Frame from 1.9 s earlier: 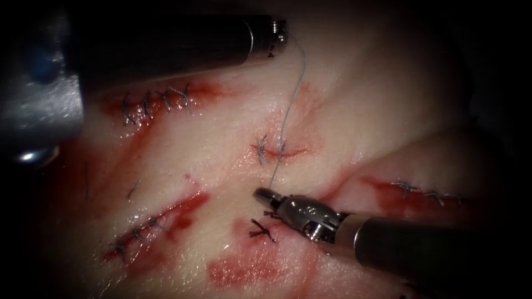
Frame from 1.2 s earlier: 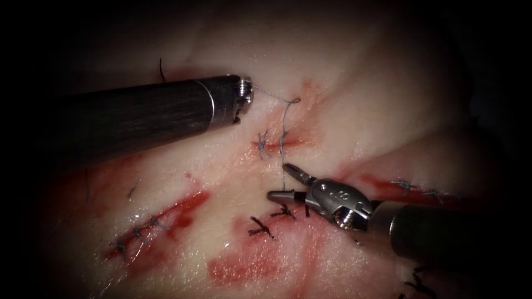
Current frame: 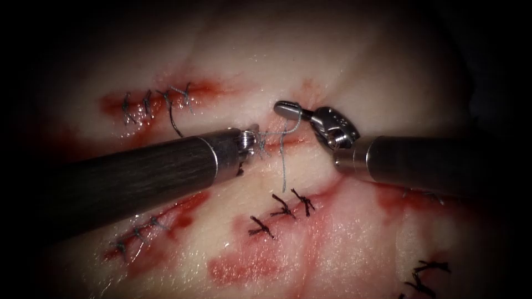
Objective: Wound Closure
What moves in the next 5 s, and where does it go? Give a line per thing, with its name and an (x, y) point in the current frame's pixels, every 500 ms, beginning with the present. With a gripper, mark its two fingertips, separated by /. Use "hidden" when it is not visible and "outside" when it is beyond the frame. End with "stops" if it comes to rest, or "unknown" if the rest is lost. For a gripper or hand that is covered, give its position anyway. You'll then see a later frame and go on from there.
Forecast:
curved suture needle: (183, 127) (197, 115) (206, 107) (207, 106) (212, 103) (211, 103) (206, 105) (213, 118) (211, 160) (215, 206) (211, 226)
blue-grey suture thread: (284, 141) (286, 139) (287, 138) (286, 138) (284, 144) (281, 147) (279, 150) (282, 149) (276, 164) (270, 180) (270, 184)
left gripper: (257, 125)/(258, 128) (264, 117)/(266, 120) (270, 112)/(273, 115) (271, 111)/(273, 114) (270, 116)/(272, 118) (268, 117)/(270, 120) (263, 118)/(265, 120) (262, 134)/(264, 137) (255, 180)/(257, 182) (247, 226)/(250, 229) (244, 244)/(246, 247)
right gripper: (277, 103)/(274, 109) (275, 109)/(273, 115) (275, 112)/(273, 119) (275, 126)/(275, 132) (278, 160)/(282, 164) (272, 168)/(297, 182) (274, 172)/(281, 176) (276, 165)/(280, 169) (281, 147)/(285, 150) (285, 126)/(289, 131) (284, 127)/(287, 132)

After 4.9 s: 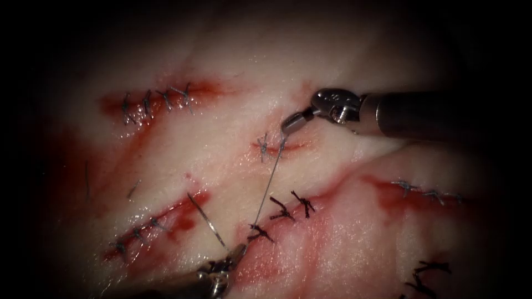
curved suture needle: (211, 225) (213, 229) (201, 176) (190, 123) (210, 89) (216, 73) (222, 75) (225, 87) (231, 95) (237, 102) (243, 109)
blue-grey suture thread: (269, 184) (275, 183) (281, 159) (286, 135) (291, 124) (294, 118) (296, 119) (295, 123) (296, 126) (298, 128) (300, 130)
left gripper: (244, 243)/(246, 247) (244, 246)/(248, 248) (249, 193)/(251, 197) (253, 140)/(255, 145) (268, 107)/(269, 113) (270, 91)/(272, 97) (274, 93)/(275, 98) (274, 105)/(275, 109) (279, 114)/(281, 118) (287, 122)/(289, 126) (294, 130)/(297, 134)
right gripper: (282, 128)/(285, 134) (300, 120)/(299, 125) (310, 102)/(307, 115) (319, 85)/(314, 105) (328, 80)/(324, 85) (294, 95)/(291, 100) (277, 104)/(274, 110) (274, 107)/(272, 113) (284, 109)/(276, 116) (298, 112)/(283, 119) (312, 115)/(290, 122)

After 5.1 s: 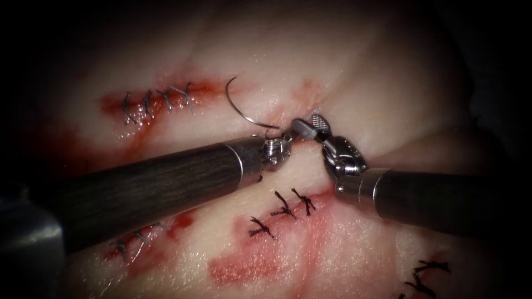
curved suture needle: (244, 110) (244, 111) (243, 110) (235, 107) (215, 96) (220, 64) (235, 36) (232, 36) (230, 36) (223, 35) (211, 44)
blue-grey suture thread: (301, 131) (302, 130) (300, 126) (295, 128) (286, 129) (285, 118) (285, 120) (286, 118) (287, 117) (287, 115) (283, 119)
left gripper: (295, 129)/(298, 132) (298, 125)/(301, 129) (300, 122)/(302, 125) (289, 121)/(291, 125) (271, 107)/(274, 111) (283, 65)/(285, 70) (298, 44)/(299, 49) (294, 44)/(296, 49) (291, 43)/(293, 49) (286, 45)/(289, 51) (278, 51)/(280, 57)
right gripper: (314, 115)/(293, 122) (317, 116)/(298, 118) (309, 112)/(292, 113) (297, 114)/(289, 118) (295, 125)/(290, 130) (280, 142)/(276, 148) (270, 163)/(265, 171) (276, 163)/(268, 176) (283, 162)/(270, 182) (300, 151)/(283, 172) (299, 123)/(282, 143)

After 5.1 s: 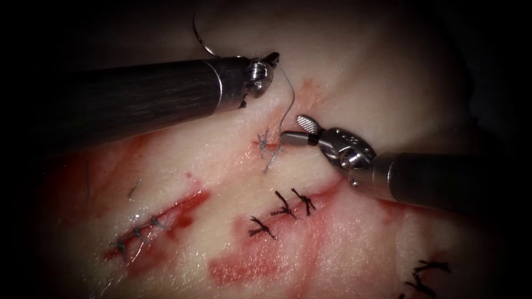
curved suture needle: (209, 46) (205, 44) (206, 51) (205, 51) (205, 55) (183, 60) (168, 95) (157, 149) (149, 172) stops
blue-grey suture thread: (283, 120) (281, 120) (282, 124) (281, 124) (280, 125) (273, 124) (262, 141) (248, 171) (243, 183) stops
left gripper: (277, 52)/(278, 58) (276, 51)/(278, 56) (277, 57)/(278, 63) (277, 58)/(278, 64) (277, 61)/(279, 67) (252, 66)/(255, 72) (224, 90)/(225, 114) (193, 128)/(192, 181) (182, 143)/(180, 204) (224, 130)/(224, 163) (261, 129)/(258, 149)
right gripper: (298, 118)/(280, 137) (283, 111)/(267, 134) (269, 118)/(257, 144) (263, 115)/(252, 140) (256, 111)/(244, 137) (279, 107)/(267, 135) (296, 101)/(284, 130) (309, 96)/(297, 124) (313, 94)/(301, 122) (317, 94)/(304, 122) (319, 94)/(306, 122)

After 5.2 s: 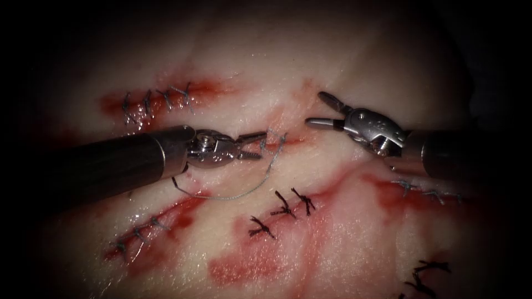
blue-grey suture thread: (243, 183) (243, 183) (238, 187) (233, 191) (229, 195) stops
left gripper: (267, 134)/(261, 157) (275, 136)/(264, 172) (277, 143)/(268, 171) (278, 152)/(274, 167) (278, 157)/(277, 162) (277, 154)/(276, 159) (277, 154)/(276, 159) (277, 157)/(277, 162) (276, 160)/(275, 165) (244, 148)/(242, 154) (217, 135)/(215, 153)
right gripper: (319, 94)/(306, 122) (318, 94)/(305, 122) (311, 103)/(302, 133) (301, 115)/(298, 147) (290, 124)/(292, 157) (270, 124)/(273, 155) (250, 130)/(254, 157) (241, 133)/(244, 159) (238, 137)/(242, 163) (267, 119)/(267, 151) (283, 109)/(279, 143)

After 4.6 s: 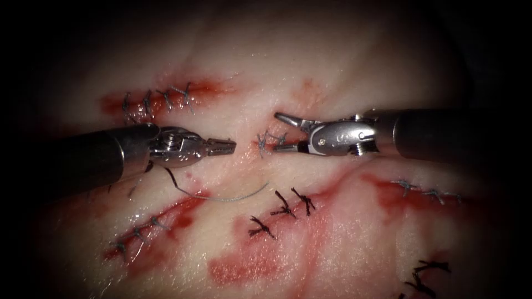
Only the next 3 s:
left gripper: (236, 145)/(234, 151) (212, 132)/(210, 153) (190, 123)/(188, 156) (175, 127)/(174, 164) (185, 126)/(185, 167) (196, 125)/(196, 170) (204, 125)/(205, 172)
right gripper: (274, 115)/(273, 148) (285, 108)/(281, 142) (295, 103)/(288, 137) (296, 103)/(293, 138) (307, 110)/(304, 147) (317, 117)/(316, 156) (326, 122)/(326, 164)

